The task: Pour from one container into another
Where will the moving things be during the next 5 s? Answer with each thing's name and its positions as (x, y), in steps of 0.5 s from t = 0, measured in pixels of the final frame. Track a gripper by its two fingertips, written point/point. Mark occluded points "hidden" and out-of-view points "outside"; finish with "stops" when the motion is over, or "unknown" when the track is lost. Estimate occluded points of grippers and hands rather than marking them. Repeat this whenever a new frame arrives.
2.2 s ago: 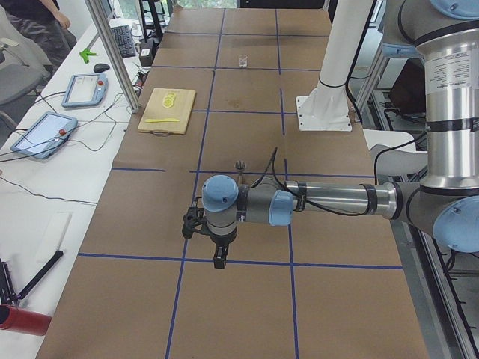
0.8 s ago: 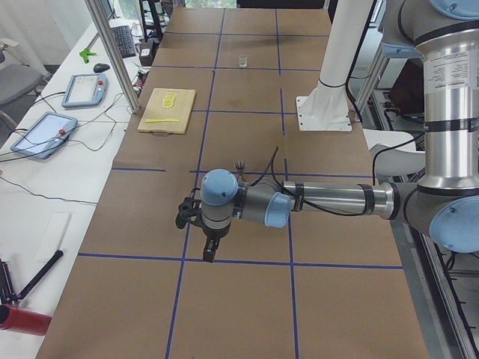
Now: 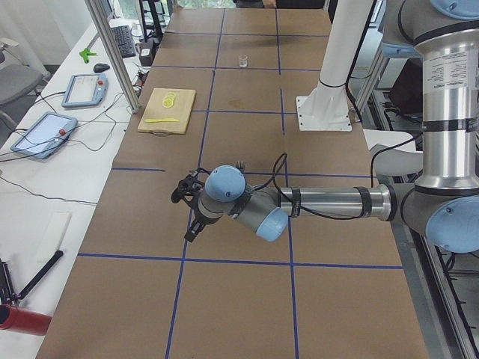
robot's left gripper: (191, 235)/(207, 213) (186, 222)/(205, 204) (190, 203)/(208, 185) (199, 181)/(212, 163) (206, 171)/(216, 153) (216, 167)/(222, 150) (229, 168)/(234, 152) (235, 176)/(239, 160) (237, 181)/(241, 164) stops

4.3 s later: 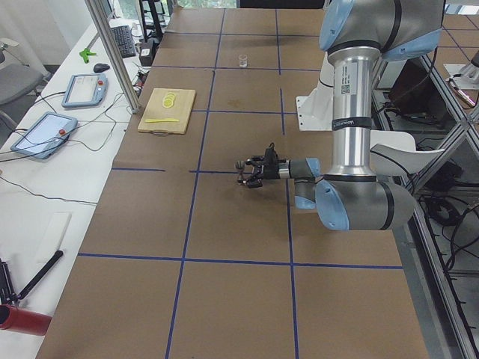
steel jigger: (240, 172) (240, 172) (240, 171) (240, 167) (240, 157) (240, 148) hidden hidden hidden hidden hidden
robot's left gripper: (238, 181)/(241, 165) (238, 180)/(241, 165) (236, 176)/(238, 167) (236, 175)/(237, 171) (236, 168)/(237, 164) (237, 151)/(238, 147) (235, 127)/(238, 124) (238, 107)/(242, 107) (238, 93)/(242, 93) (235, 85)/(240, 85) (233, 83)/(237, 83)

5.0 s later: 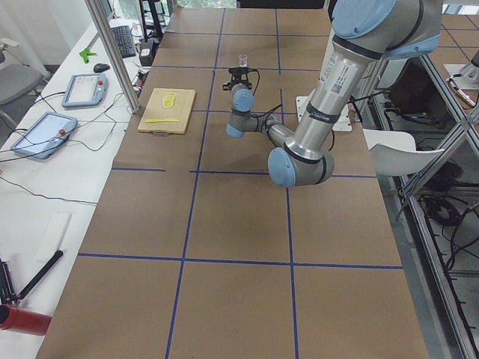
robot's right gripper: (237, 2)/outside (234, 20)/(238, 15) (235, 36)/(239, 30) (237, 46)/(240, 39) (238, 51)/(240, 43) (237, 57)/(240, 48) (237, 62)/(239, 53) (238, 65)/(240, 55) stops

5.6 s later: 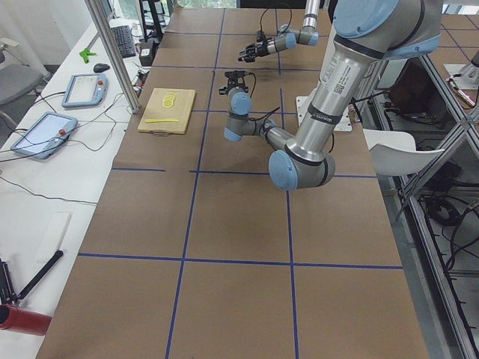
small clear glass: (242, 58) (240, 54) (237, 47) (235, 48) (233, 50) (230, 53) stops
robot's right gripper: (236, 59)/(236, 54) (233, 56)/(233, 50) (230, 48)/(230, 42) (228, 52)/(227, 45) (223, 56)/(222, 47) (222, 57)/(221, 48) (222, 58)/(221, 49) stops

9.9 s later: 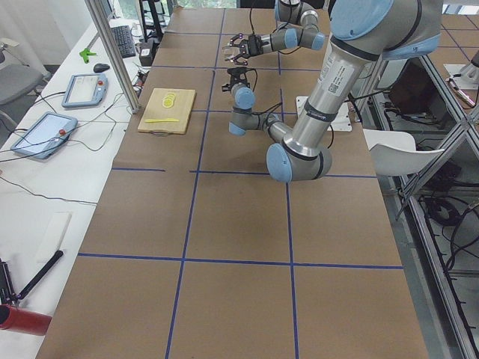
steel jigger: hidden hidden hidden (231, 102) (238, 112) (245, 122) (248, 127) (251, 132) (249, 141) (246, 149) (243, 153)
robot's left gripper: (231, 84)/(235, 84) (231, 86)/(235, 85) (228, 92)/(232, 92) (227, 107)/(231, 106) (238, 120)/(243, 119) (242, 126)/(247, 124) (244, 131)/(248, 129) (250, 133)/(254, 131) (247, 145)/(250, 141) (240, 153)/(242, 150) (238, 156)/(241, 153)

